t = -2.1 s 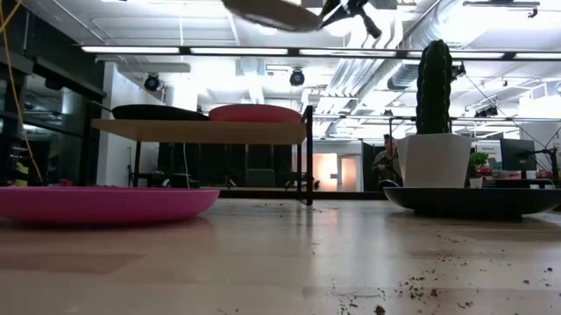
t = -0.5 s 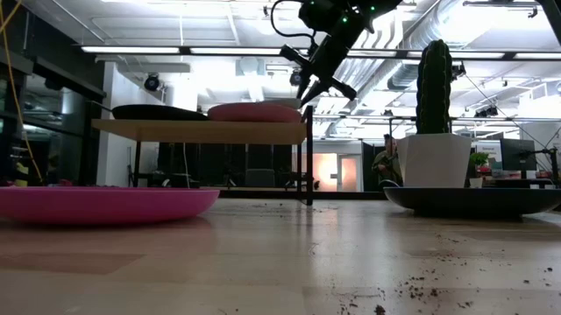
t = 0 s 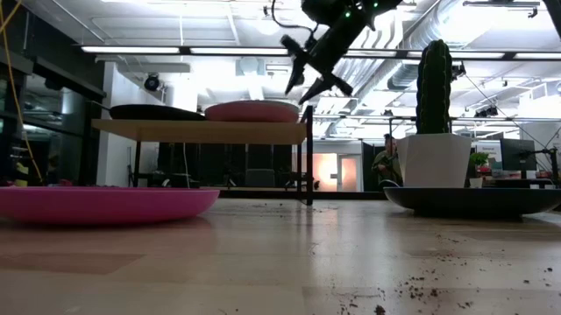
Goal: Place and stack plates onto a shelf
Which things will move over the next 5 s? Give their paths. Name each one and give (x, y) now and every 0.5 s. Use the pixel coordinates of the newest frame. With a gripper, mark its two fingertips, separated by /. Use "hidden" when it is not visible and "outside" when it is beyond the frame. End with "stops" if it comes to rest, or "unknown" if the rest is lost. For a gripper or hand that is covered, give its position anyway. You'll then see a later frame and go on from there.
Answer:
magenta plate: (98, 205) (98, 205) (98, 205) (98, 205) (98, 205) (98, 205) (98, 205) (98, 205) (94, 205) (124, 135) (175, 46)
robot's left gripper: outside outside outside outside outside (168, 27)/(168, 11) (72, 154)/(78, 153) (59, 183)/(68, 184) (58, 199)/(67, 199) (82, 150)/(82, 150) (158, 40)/(158, 40)
robot's right gripper: (289, 94)/(300, 102) (337, 70)/(349, 78) outside/(365, 14) outside outside outside outside outside stops

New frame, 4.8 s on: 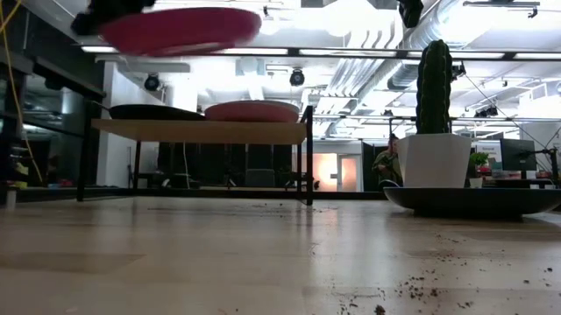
magenta plate: (180, 31) (168, 67) (156, 85) (150, 100) (154, 105) (154, 105) (154, 105) (154, 105) (156, 106) stops
robot's left gripper: (142, 59)/(142, 59) (135, 65)/(135, 65) (119, 71)/(119, 71) (112, 83)/(114, 83) (116, 86)/(120, 86) (116, 84)/(123, 85) (109, 102)/(109, 102) (112, 106)/(112, 106) (114, 112)/(114, 112) (123, 109)/(123, 109) (129, 103)/(129, 103)
robot's right gripper: outside outside outside outside outside outside outside stops

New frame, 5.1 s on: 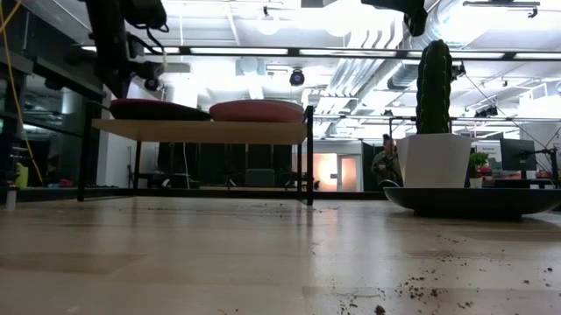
robot's left gripper: (124, 101)/(124, 101) (138, 106)/(138, 106) (147, 116)/(147, 116) (155, 122)/(155, 122) (150, 91)/(150, 91) (175, 9)/(175, 9) outside outside outside stops
robot's right gripper: outside/(361, 1) outside/(361, 1) outside/(361, 1) outside/(361, 1) outside/(361, 1) outside/(361, 3) outside/(362, 4) outside outside (397, 38)/(407, 63) (559, 162)/outside

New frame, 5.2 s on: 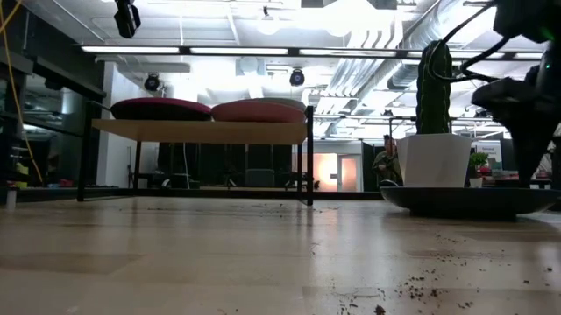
dark green plate: (471, 201) (470, 201) (470, 201) (470, 201) (469, 201) (466, 201) (451, 166) (381, 62) (304, 34) (252, 61) (257, 85)
robot's right gripper: (525, 178)/(556, 187) (530, 187)/(557, 193) (528, 178)/(555, 184) (525, 198)/(553, 204) (523, 198)/(550, 204) (528, 199)/(530, 199) (522, 187)/(522, 187) (426, 62)/(426, 62) (331, 30)/(331, 30) (295, 76)/(295, 76) (309, 99)/(309, 99)

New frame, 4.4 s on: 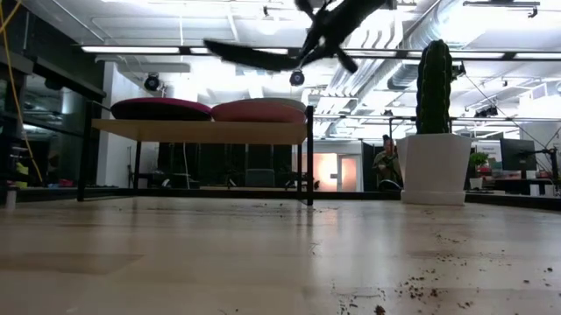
dark green plate: (252, 56) (256, 80) (259, 100) stops
robot's right gripper: (297, 64)/(297, 64) (309, 99)/(309, 99) (303, 108)/(303, 108) (301, 110)/(305, 113) (333, 99)/(344, 105) (385, 74)/(396, 83) outside/(366, 17) outside/(364, 13) outside/(367, 11) outside outside

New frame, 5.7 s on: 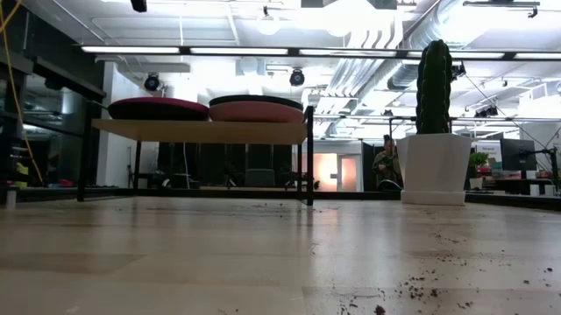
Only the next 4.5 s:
dark grey plate: hidden hidden (233, 25) (211, 38) (180, 70) (164, 93) (160, 95) (159, 97) stops
robot's right gripper: outside outside (377, 66)/(377, 66) (253, 49)/(253, 49) (218, 88)/(218, 88) (210, 100)/(210, 100) (198, 84)/(206, 97) (219, 71)/(230, 86) (304, 72)/(312, 81) (341, 62)/(349, 81)

